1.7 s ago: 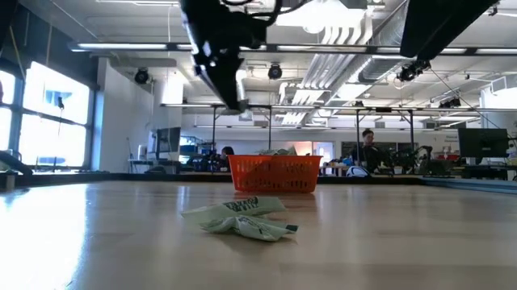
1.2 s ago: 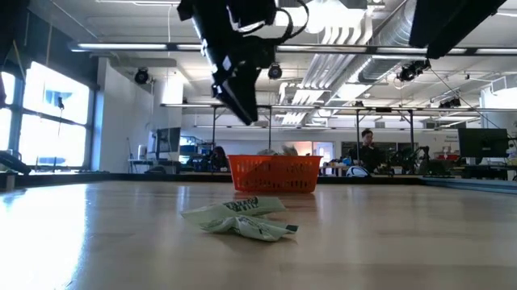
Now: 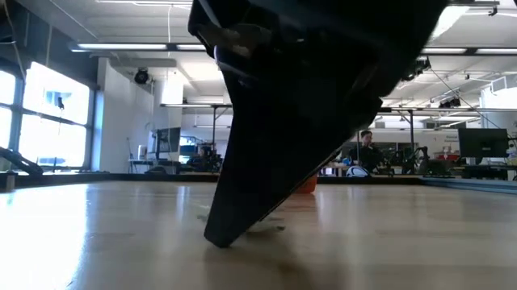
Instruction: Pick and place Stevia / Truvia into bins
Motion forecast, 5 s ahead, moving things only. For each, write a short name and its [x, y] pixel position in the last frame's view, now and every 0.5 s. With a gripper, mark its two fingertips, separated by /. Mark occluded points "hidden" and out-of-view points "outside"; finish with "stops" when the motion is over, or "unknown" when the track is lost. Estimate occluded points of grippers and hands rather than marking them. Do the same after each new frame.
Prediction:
crumpled green sweetener packet: [242, 225] hidden hidden hidden [279, 151] stops
pale green sweetener packet: [242, 207] [252, 205] [260, 203] [260, 203] [260, 203] hidden hidden hidden [261, 151] stops
robot's left gripper: outside [13, 101]/[1, 92] [125, 103]/[125, 91] [200, 106]/[200, 89] [248, 175]/[241, 168] [239, 214]/[232, 219] [235, 101]/[235, 101] [254, 132]/[258, 130] [160, 42]/[164, 16] outside outside
robot's right gripper: [238, 258]/[259, 235] [245, 135]/[247, 135] [283, 121]/[285, 120] [310, 115]/[319, 113] [416, 55]/[427, 53] [426, 54]/[438, 53] [410, 58]/[423, 56] [406, 62]/[422, 60] [366, 46]/[388, 60] outside outside/[346, 2]

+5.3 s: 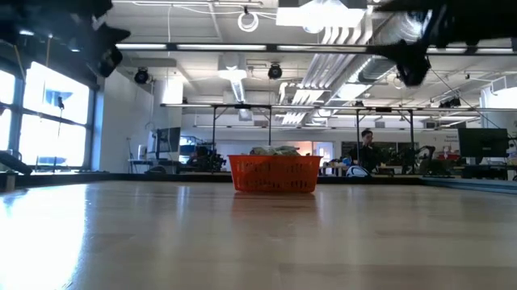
robot's left gripper: [131, 25]/outside [85, 84]/[69, 59] [88, 111]/[74, 89] [100, 120]/[93, 104] [100, 121]/[93, 104] [107, 124]/[103, 110] [126, 79]/[115, 65] [124, 49]/[105, 32] [134, 76]/[119, 65] [134, 80]/[119, 69] [134, 81]/[119, 71]
robot's right gripper: [372, 5]/[363, 43] [408, 135]/[402, 154] [441, 162]/[428, 179] [432, 97]/[414, 126] [435, 99]/[411, 120] [450, 65]/[410, 75] [445, 52]/[407, 64] [439, 53]/[404, 66] [423, 62]/[397, 74] [436, 71]/[403, 83] [454, 74]/[413, 87]

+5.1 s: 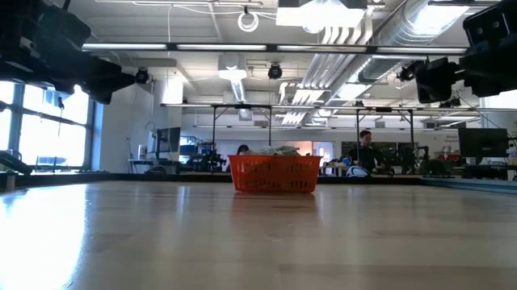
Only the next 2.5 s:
robot's right gripper: [461, 66]/[416, 80] [440, 73]/[405, 86] [424, 82]/[398, 92] stops

